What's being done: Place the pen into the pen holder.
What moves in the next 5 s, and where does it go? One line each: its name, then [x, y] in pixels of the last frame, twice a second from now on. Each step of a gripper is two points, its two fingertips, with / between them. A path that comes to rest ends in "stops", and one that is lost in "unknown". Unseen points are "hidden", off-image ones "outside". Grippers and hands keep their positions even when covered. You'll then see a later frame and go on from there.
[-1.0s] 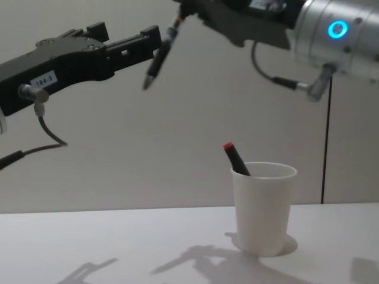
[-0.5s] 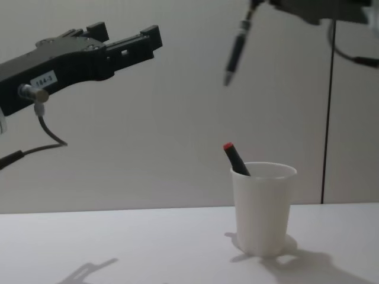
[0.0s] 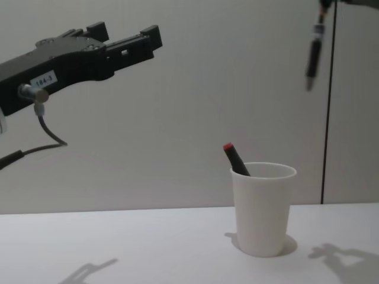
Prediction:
black ballpoint pen: [319, 31] [332, 39] [277, 56] [238, 77] [236, 74] [256, 73] [277, 81] [269, 95] [261, 105] [258, 120] [261, 169]
right gripper: outside outside [277, 21]/[273, 23] [238, 49]/[233, 51] [235, 46]/[230, 48] [255, 45]/[250, 47] [276, 53]/[271, 54] [268, 68]/[262, 69] [259, 78]/[254, 79] [256, 92]/[251, 93] [260, 103]/[245, 104]

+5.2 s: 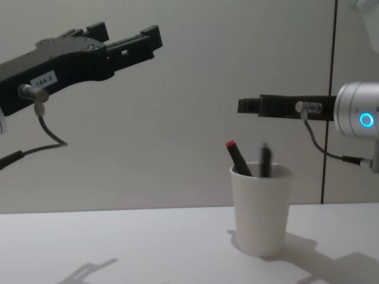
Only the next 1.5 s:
left gripper: [154, 36]/[99, 31] [154, 36]/[99, 31] [156, 43]/[102, 37] [169, 77]/[114, 68]
right gripper: [264, 106]/[242, 106] [276, 94]/[246, 93] [289, 87]/[252, 85] [309, 96]/[271, 92]

